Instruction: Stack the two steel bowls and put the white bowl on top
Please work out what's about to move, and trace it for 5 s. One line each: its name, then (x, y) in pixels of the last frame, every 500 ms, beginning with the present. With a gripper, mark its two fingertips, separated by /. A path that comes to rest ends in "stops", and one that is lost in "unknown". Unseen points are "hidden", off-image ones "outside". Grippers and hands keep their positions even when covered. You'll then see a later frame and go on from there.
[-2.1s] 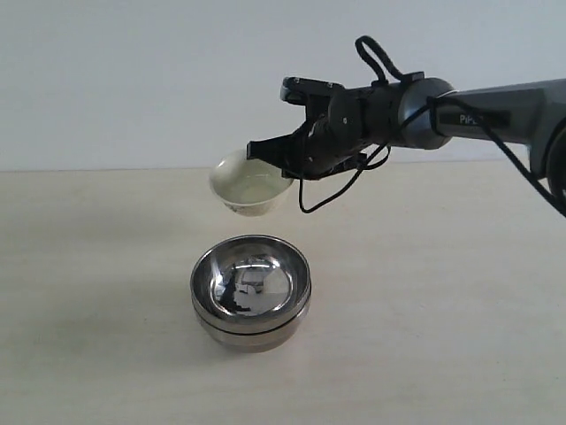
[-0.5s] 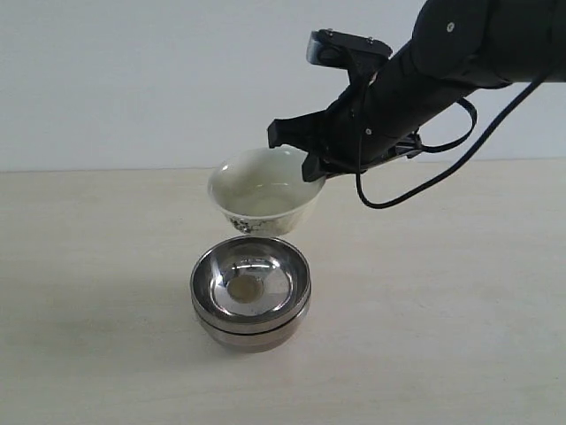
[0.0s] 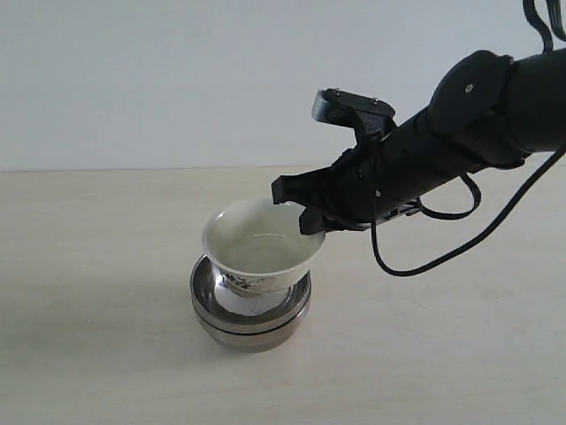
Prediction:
white ceramic bowl: (264, 247) (248, 257) (247, 264) (247, 271) (247, 278) (248, 283) (249, 287) (256, 286) stops
robot's right gripper: (303, 226)/(303, 226) (287, 237)/(287, 237) (283, 240)/(284, 240) (284, 253)/(284, 253) (284, 256)/(285, 256) (285, 265)/(285, 265) (278, 264)/(293, 263) (266, 237)/(295, 235) (265, 233)/(294, 230) (290, 252)/(306, 248) (396, 276)/(396, 276)

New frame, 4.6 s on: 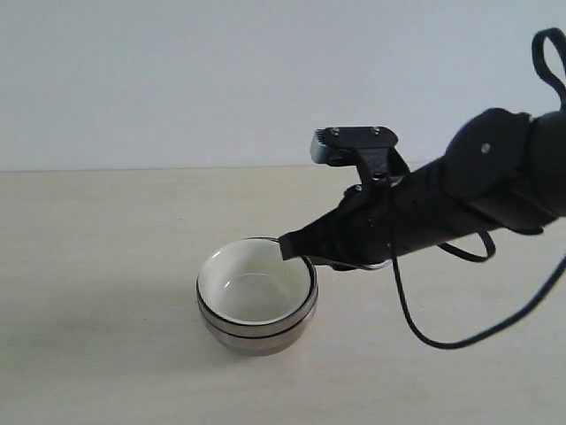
robot's right gripper: (312, 254)/(316, 253) (406, 289)/(406, 289) (375, 324)/(375, 324) (374, 326)/(375, 326) (457, 254)/(457, 254) outside outside outside outside outside outside

